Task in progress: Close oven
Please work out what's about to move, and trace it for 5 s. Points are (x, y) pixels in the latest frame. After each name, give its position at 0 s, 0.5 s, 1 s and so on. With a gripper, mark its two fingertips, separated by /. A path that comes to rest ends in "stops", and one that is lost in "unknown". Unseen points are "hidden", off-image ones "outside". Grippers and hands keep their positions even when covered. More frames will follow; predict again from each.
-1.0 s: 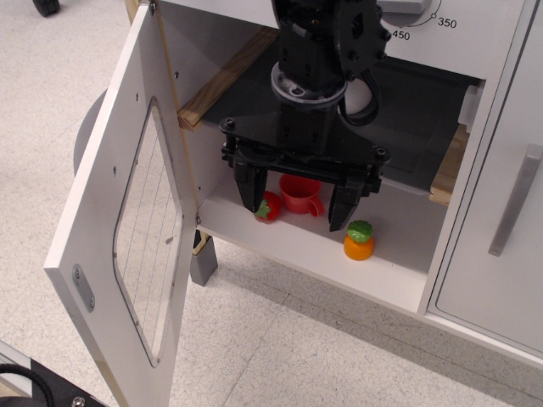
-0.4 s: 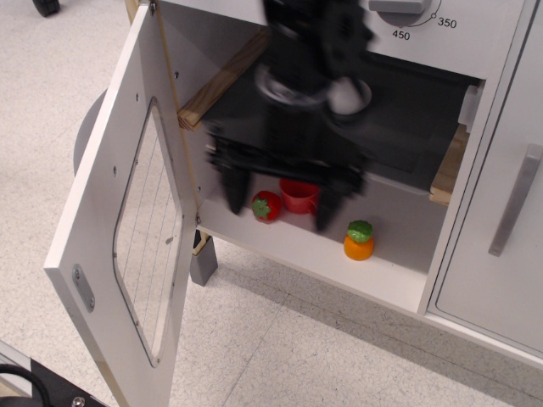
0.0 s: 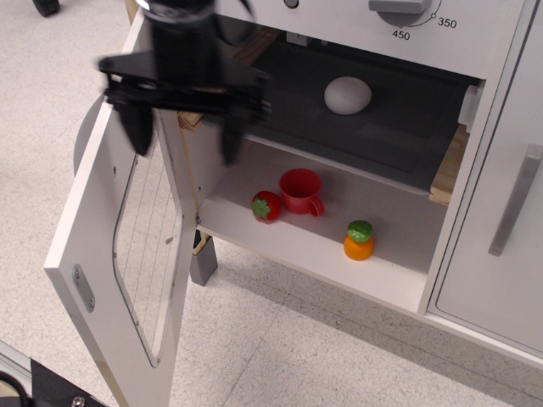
white oven door with window: (138, 229) (139, 229) (139, 229) (192, 226) (246, 212) (256, 205) (255, 206) (255, 206) (263, 201) (281, 183) (292, 170)
black robot gripper: (143, 155)/(229, 164) (85, 140)/(171, 143) (83, 152)/(168, 153) (160, 163)/(240, 148) (264, 159)/(329, 131) (281, 152)/(348, 123) (229, 148)/(320, 137) (225, 208)/(302, 222) (261, 217)/(333, 233) (299, 193)/(367, 206) (320, 176)/(384, 187)

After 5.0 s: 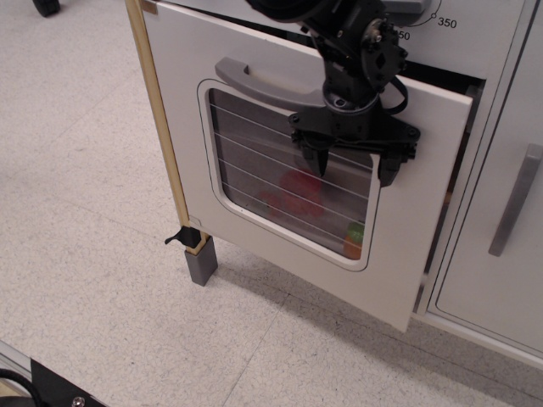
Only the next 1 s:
white oven door with window: (292, 170) (297, 163) (299, 162)
black robot gripper: (320, 176)/(384, 187) (327, 166)/(390, 175) (339, 167)/(402, 175)

